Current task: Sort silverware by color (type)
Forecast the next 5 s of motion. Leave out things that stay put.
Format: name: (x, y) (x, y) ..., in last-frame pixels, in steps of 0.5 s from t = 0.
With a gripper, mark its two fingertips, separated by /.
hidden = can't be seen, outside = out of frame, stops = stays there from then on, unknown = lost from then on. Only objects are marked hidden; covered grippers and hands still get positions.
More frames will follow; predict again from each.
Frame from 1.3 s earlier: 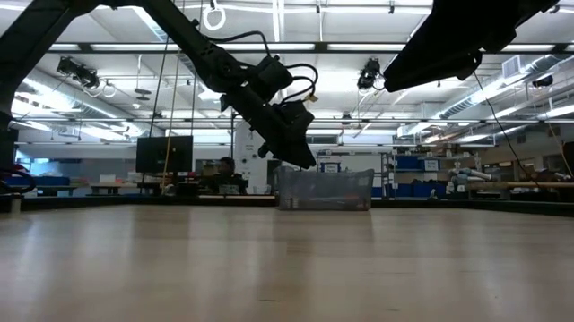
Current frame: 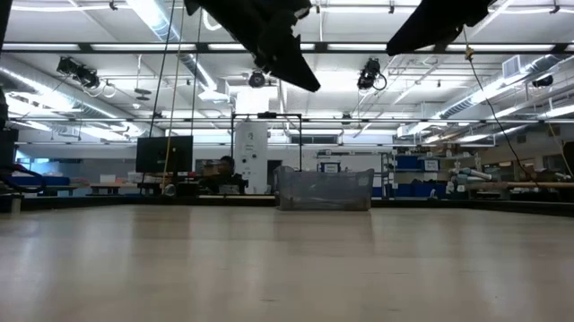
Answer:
robot's left gripper: (315, 89)/(318, 88) (318, 63)/(321, 61) (298, 28)/(299, 25) outside outside outside outside outside (162, 18)/(159, 13) (149, 38)/(146, 33) (150, 49)/(147, 44)
robot's right gripper: (389, 51)/(388, 55) (393, 43)/(392, 46) (406, 40)/(405, 43) (421, 20)/(420, 24) outside outside outside outside (481, 5)/(476, 16) (471, 19)/(466, 30) (463, 30)/(457, 40)

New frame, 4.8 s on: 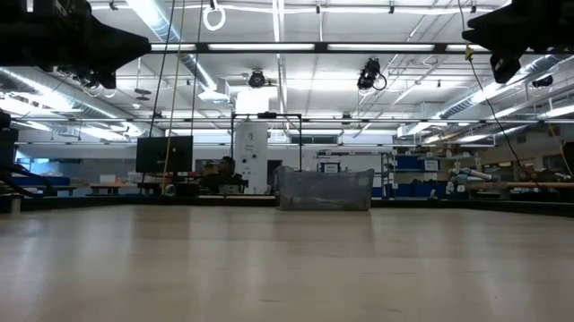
robot's left gripper: (150, 47)/(147, 42) (150, 53)/(148, 49) (154, 76)/(152, 72) (153, 70)/(151, 67) stops
robot's right gripper: (466, 27)/(461, 37) (456, 41)/(451, 51) (453, 51)/(448, 60) (446, 61)/(443, 69) stops

